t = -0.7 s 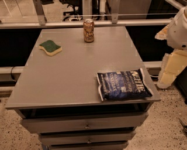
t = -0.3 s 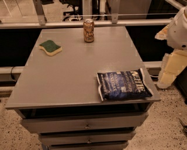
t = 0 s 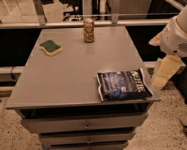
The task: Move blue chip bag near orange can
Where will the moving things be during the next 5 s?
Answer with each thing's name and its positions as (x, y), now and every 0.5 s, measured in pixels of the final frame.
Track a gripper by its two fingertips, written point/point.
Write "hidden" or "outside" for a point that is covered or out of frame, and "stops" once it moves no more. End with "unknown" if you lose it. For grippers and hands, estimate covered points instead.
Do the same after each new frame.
blue chip bag: (124, 85) (124, 85) (124, 85) (124, 86) (123, 86) (128, 76) (132, 66) (135, 56) (133, 45) (128, 36) (124, 33)
robot gripper: (153, 91)/(150, 43) (137, 98)/(134, 57) (127, 97)/(125, 66) (120, 92)/(120, 71) (114, 86)/(116, 77) (120, 75)/(121, 66) (125, 63)/(126, 56) (129, 52)/(130, 46) (127, 41)/(129, 36) (124, 33)/(125, 29) (119, 29)/(121, 25)

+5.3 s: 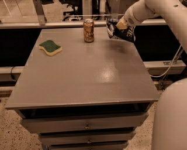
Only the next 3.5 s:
blue chip bag: (121, 30) (117, 32) (114, 33) (111, 35) (107, 37) stops
robot gripper: (116, 27)/(118, 23) (113, 28)/(115, 25) (110, 30)/(112, 27) (106, 33)/(108, 29) (101, 38)/(103, 34) (107, 38)/(113, 25) (113, 38)/(122, 16) (117, 38)/(129, 10)

